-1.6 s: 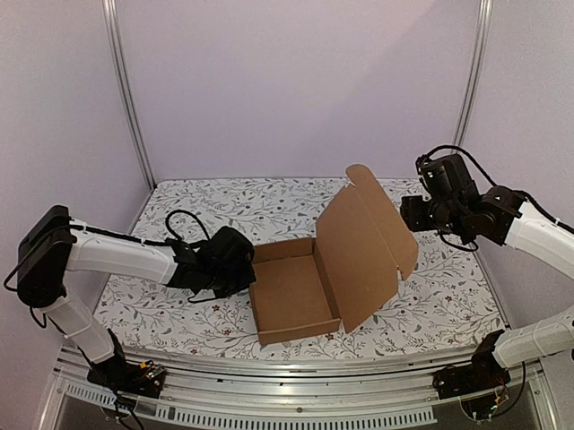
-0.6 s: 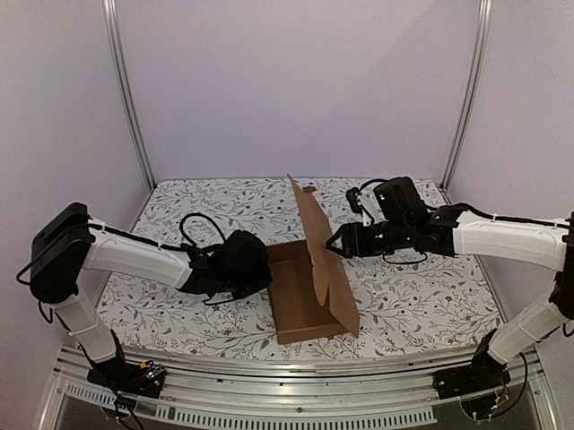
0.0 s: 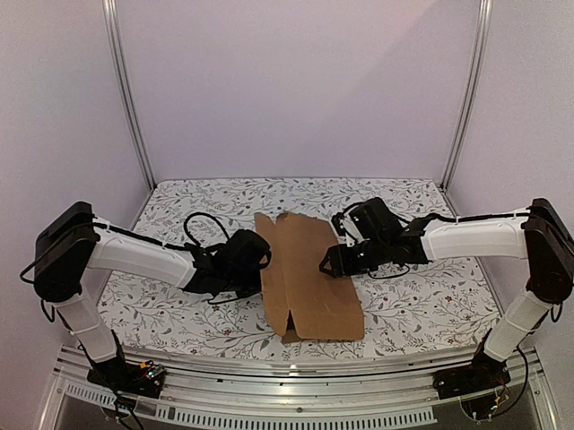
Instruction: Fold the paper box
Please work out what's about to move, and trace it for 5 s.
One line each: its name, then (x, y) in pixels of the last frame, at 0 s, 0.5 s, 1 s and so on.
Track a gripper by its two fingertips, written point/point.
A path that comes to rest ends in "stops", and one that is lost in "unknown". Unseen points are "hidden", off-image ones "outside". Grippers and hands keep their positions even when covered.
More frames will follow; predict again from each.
brown cardboard box: (306, 279) (306, 279) (306, 279) (306, 279) (306, 279) (304, 279) (298, 285) (292, 293) (291, 294) (291, 296) (287, 290)
robot's left gripper: (271, 277)/(272, 276) (263, 279)/(274, 274) (242, 268)/(259, 261) (220, 230)/(239, 229) (269, 174)/(283, 175) (278, 189)/(285, 189) (284, 221)/(288, 221) (263, 239)/(266, 239) (256, 249)/(258, 248) (253, 253)/(255, 253) (245, 259)/(247, 259)
robot's right gripper: (320, 269)/(337, 267) (325, 257)/(343, 254) (344, 239)/(363, 236) (360, 274)/(376, 268) (371, 327)/(384, 320) (363, 340)/(374, 335) (354, 334)/(364, 331) (355, 323)/(365, 321) (369, 348)/(376, 345) (358, 361)/(364, 358) (355, 345)/(363, 341)

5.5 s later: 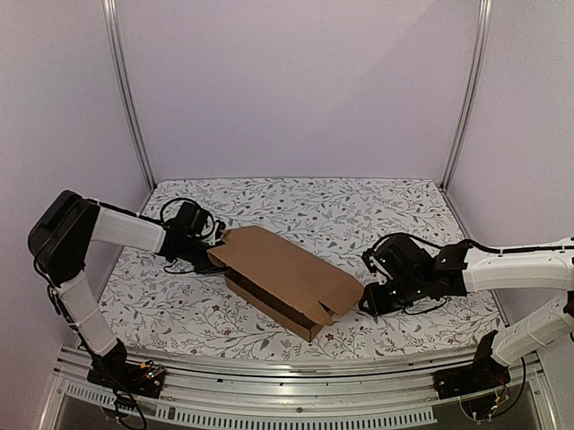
brown cardboard box: (285, 281) (287, 276) (291, 277) (291, 277) (291, 277) (291, 277) (290, 277) (289, 277) (288, 280) (289, 289) (292, 300)
robot's left gripper: (234, 267)/(235, 266) (233, 277)/(234, 277) (225, 287)/(229, 286) (193, 274)/(207, 271) (169, 237)/(198, 237) (160, 229)/(192, 228) (167, 240)/(198, 239) (169, 242)/(199, 240) (169, 242)/(199, 240) (166, 236)/(196, 235) (177, 243)/(204, 246)
robot's right gripper: (360, 306)/(370, 303) (364, 277)/(373, 276) (374, 267)/(382, 266) (380, 257)/(394, 254) (371, 258)/(392, 244) (378, 286)/(389, 254) (370, 293)/(376, 264) (361, 293)/(365, 275) (363, 273)/(364, 272) (364, 270)/(365, 269) (371, 269)/(372, 268)

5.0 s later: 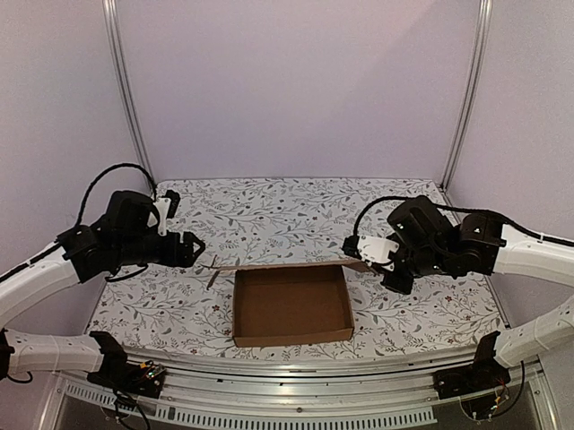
brown cardboard box: (292, 301) (298, 298) (298, 298) (298, 297) (299, 301) (301, 305) (300, 304) (297, 297) (296, 285) (295, 272) (296, 259)
robot's left gripper: (177, 244)/(204, 247) (192, 259)/(215, 277) (207, 259)/(222, 289) (211, 252)/(221, 276) (207, 256)/(216, 282) (203, 262)/(210, 287) (214, 271)/(216, 282) (217, 270)/(217, 270) (224, 261)/(224, 261) (230, 243)/(230, 243) (230, 233)/(230, 233)
robot's right gripper: (372, 269)/(372, 268) (379, 270)/(380, 269) (379, 270)/(379, 269) (380, 268)/(381, 268) (381, 271)/(381, 270) (380, 272)/(380, 271) (379, 272)/(380, 272) (375, 273)/(375, 272) (362, 269)/(363, 269) (354, 257)/(355, 257) (359, 236)/(360, 236)

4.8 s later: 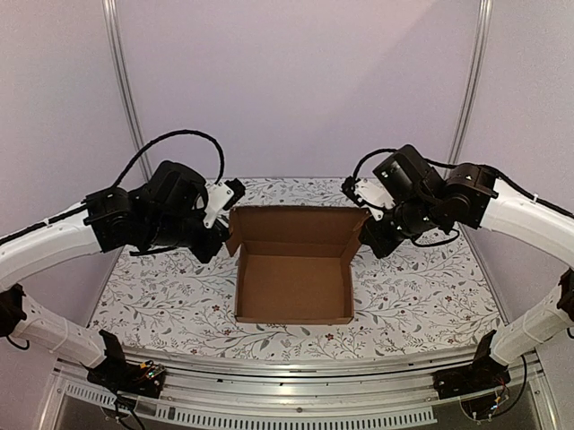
brown cardboard box: (296, 263) (297, 263) (301, 275) (307, 277) (318, 284) (322, 281) (324, 279) (319, 274) stops
robot's left gripper: (231, 237)/(231, 237) (238, 228)/(238, 228) (247, 256)/(247, 256) (251, 278)/(251, 278) (260, 284)/(260, 284) (260, 278)/(260, 278) (263, 279)/(263, 279) (262, 285)/(266, 287) (261, 287)/(280, 298) (245, 288)/(282, 308) (254, 295)/(283, 323)
robot's right gripper: (359, 241)/(359, 240) (359, 235)/(359, 235) (355, 255)/(356, 255) (356, 271)/(358, 269) (360, 279)/(373, 267) (375, 283)/(390, 268) (347, 222)/(363, 212) (313, 226)/(319, 223) (306, 235)/(311, 234) (305, 242)/(309, 240) (308, 253)/(311, 252)

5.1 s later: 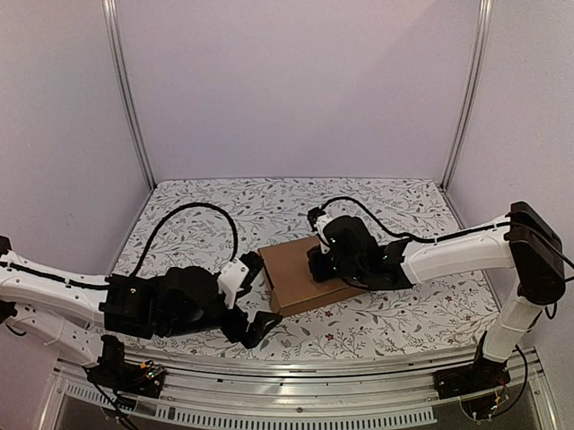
robot's left gripper: (252, 290)/(281, 318) (241, 268)/(274, 287) (246, 277)/(279, 290) (250, 283)/(283, 295) (251, 282)/(284, 294) (250, 277)/(281, 285) (254, 282)/(281, 280) (244, 288)/(270, 283) (241, 289)/(265, 281) (247, 288)/(268, 276) (251, 285)/(271, 271)
robot's right gripper: (308, 254)/(311, 253) (309, 260)/(311, 259) (308, 263)/(311, 262) (309, 269)/(313, 268) (335, 240)/(348, 235) (362, 242)/(382, 237) (358, 261)/(375, 259) (359, 251)/(368, 252) (359, 248)/(360, 248) stops

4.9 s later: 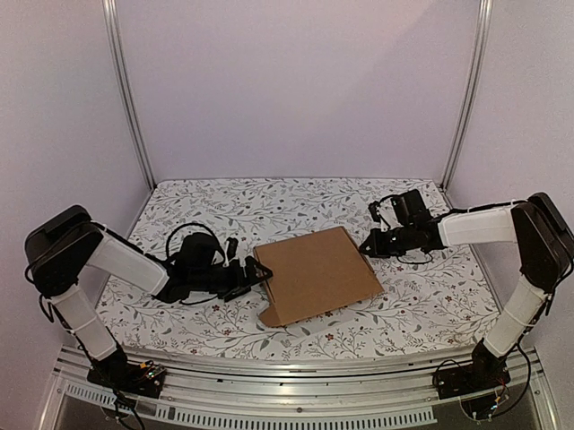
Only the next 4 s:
brown cardboard box: (316, 275) (318, 271) (318, 271) (319, 270) (318, 266) (308, 258) (294, 267) (284, 277) (279, 283)
robot's left gripper: (250, 287)/(271, 273) (262, 280)/(278, 262) (269, 276)/(280, 258) (273, 270)/(278, 257) (272, 269)/(276, 255) (260, 261)/(260, 245) (251, 274)/(249, 254) (242, 270)/(238, 250) (240, 274)/(236, 254)
robot's right gripper: (362, 249)/(363, 250) (366, 249)/(366, 249) (367, 249)/(367, 249) (366, 249)/(367, 249) (369, 244)/(382, 244) (362, 227)/(384, 220) (366, 258)/(374, 211) (371, 303)/(372, 244) (358, 304)/(354, 258)

